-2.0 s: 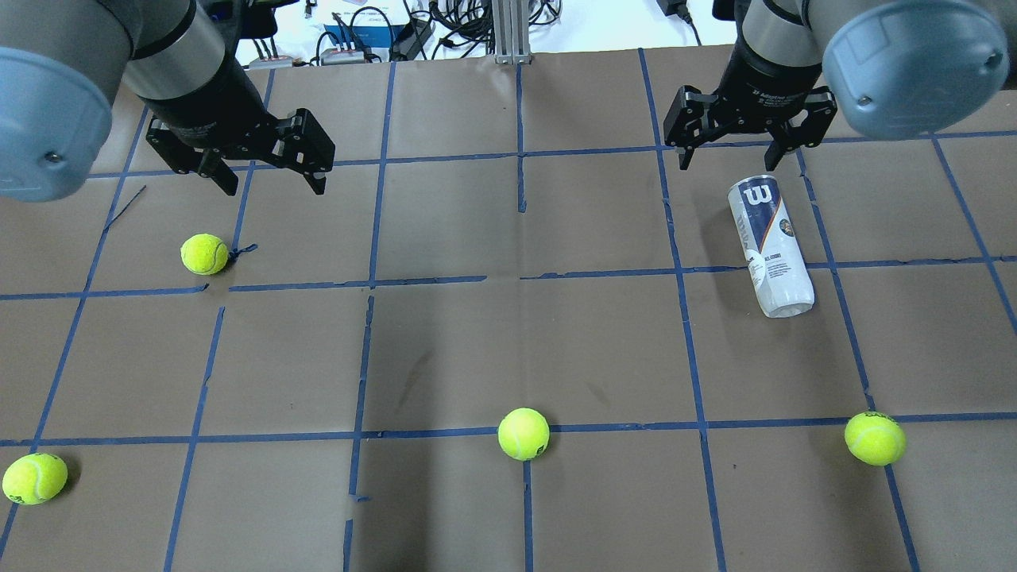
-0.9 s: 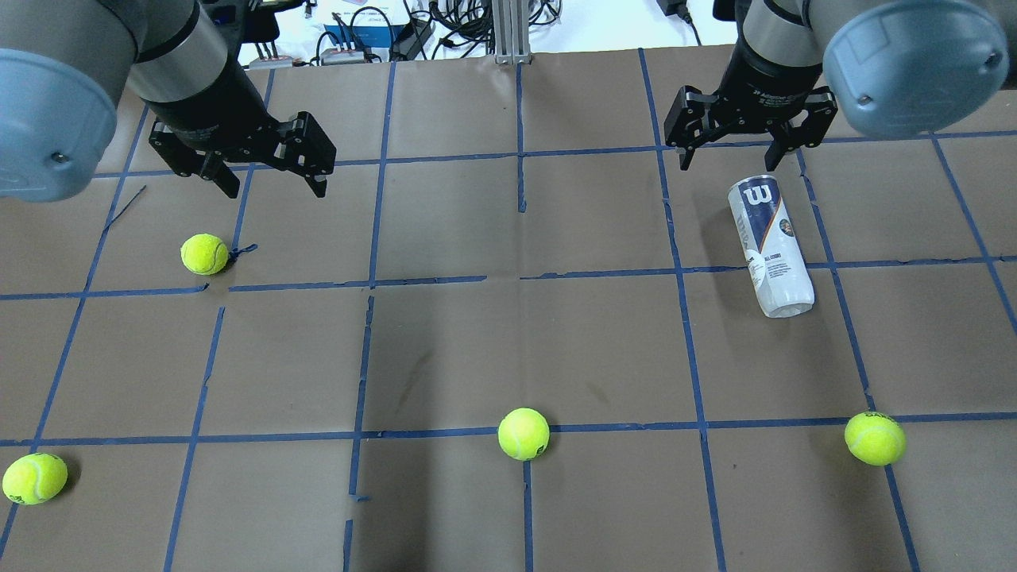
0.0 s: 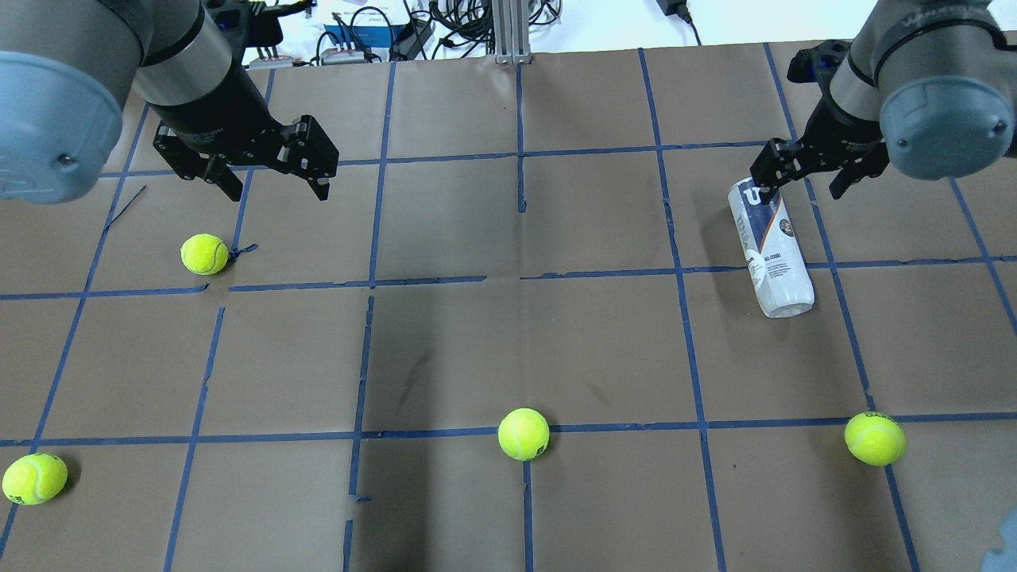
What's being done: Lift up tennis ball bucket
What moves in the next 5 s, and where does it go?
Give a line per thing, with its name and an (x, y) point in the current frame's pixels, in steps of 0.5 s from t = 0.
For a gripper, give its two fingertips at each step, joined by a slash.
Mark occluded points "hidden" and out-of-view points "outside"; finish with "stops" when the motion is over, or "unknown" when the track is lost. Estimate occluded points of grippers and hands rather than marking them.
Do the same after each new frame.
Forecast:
white and navy Wilson tennis ball can: (771, 246) (771, 246) (771, 246) (770, 244) (767, 233) (740, 205) (661, 168) (556, 160) (539, 181) (536, 196) (524, 202)
robot's right gripper: (768, 199)/(831, 193) (755, 218)/(813, 212) (748, 232)/(804, 226) (744, 246)/(798, 240) (750, 246)/(789, 241) (713, 196)/(743, 184) (596, 168)/(612, 139) (548, 179)/(549, 144) (538, 204)/(537, 168) (537, 216)/(535, 176) (526, 221)/(523, 181)

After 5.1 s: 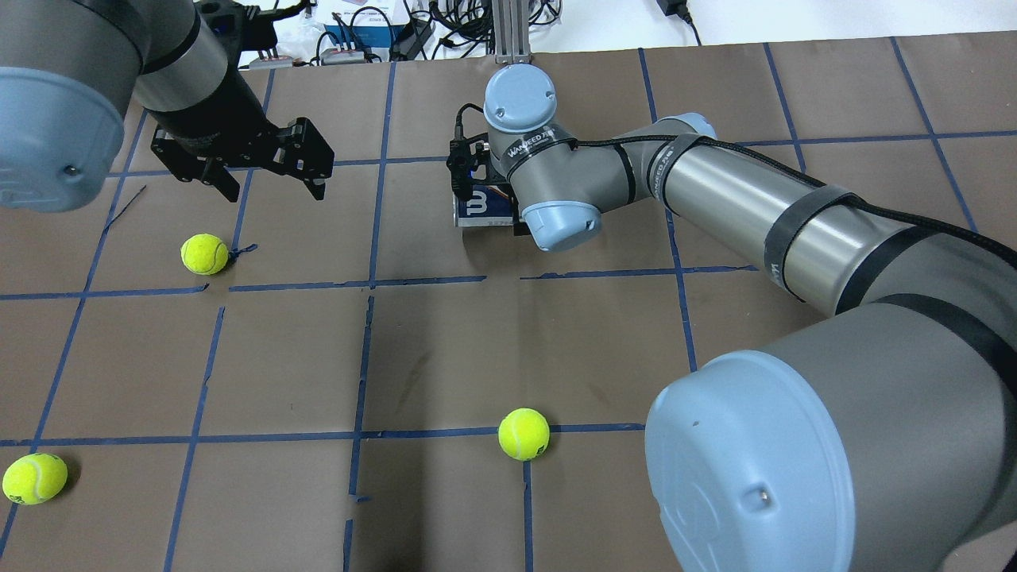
robot's left gripper: (240, 195)/(318, 193) (235, 197)/(314, 194) (219, 197)/(298, 193) (219, 195)/(298, 191) (217, 194)/(296, 190) (211, 199)/(292, 192) (225, 184)/(301, 174) (297, 181)/(359, 166) (378, 195)/(426, 176) (433, 205)/(471, 186) (464, 206)/(484, 193)
robot's right gripper: (525, 223)/(521, 181) (521, 220)/(517, 170) (533, 175)/(539, 120) (609, 121)/(634, 64) (668, 111)/(716, 63) (708, 134)/(780, 112) (708, 149)/(787, 140) (713, 147)/(793, 140) (711, 150)/(791, 142) (708, 156)/(789, 149) (706, 157)/(787, 153)

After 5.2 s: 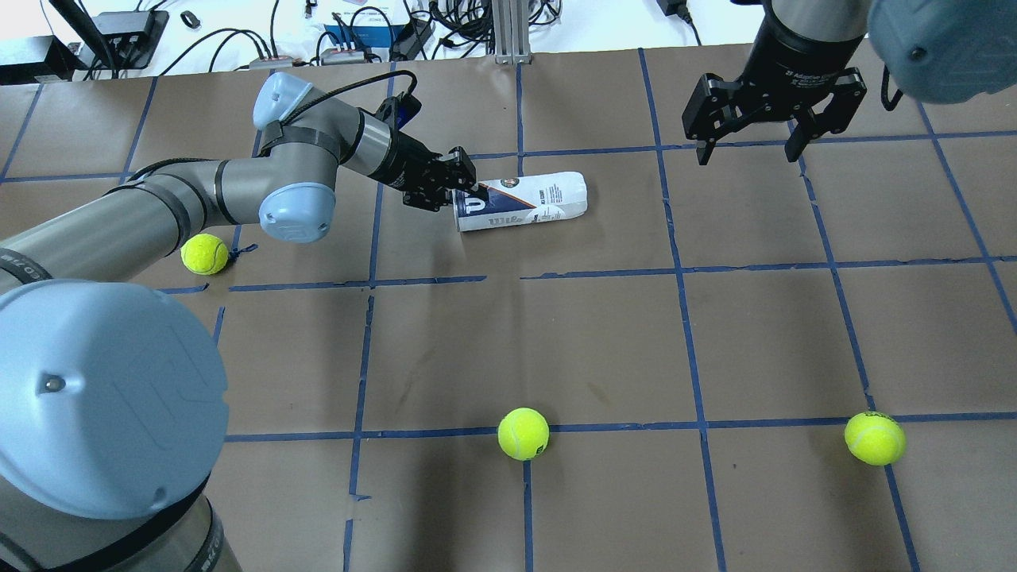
white and navy Wilson tennis ball can: (521, 200) (502, 178) (435, 153) (399, 157) (420, 162) (425, 170) stops
robot's left gripper: (473, 199)/(486, 189) (486, 154)/(489, 151) (433, 133)/(437, 131) (411, 144)/(414, 145) (435, 161)/(438, 162) (429, 161)/(451, 166) (392, 130)/(455, 144) (311, 156)/(384, 166) (273, 184)/(349, 191) (265, 183)/(342, 189) (265, 183)/(342, 188)

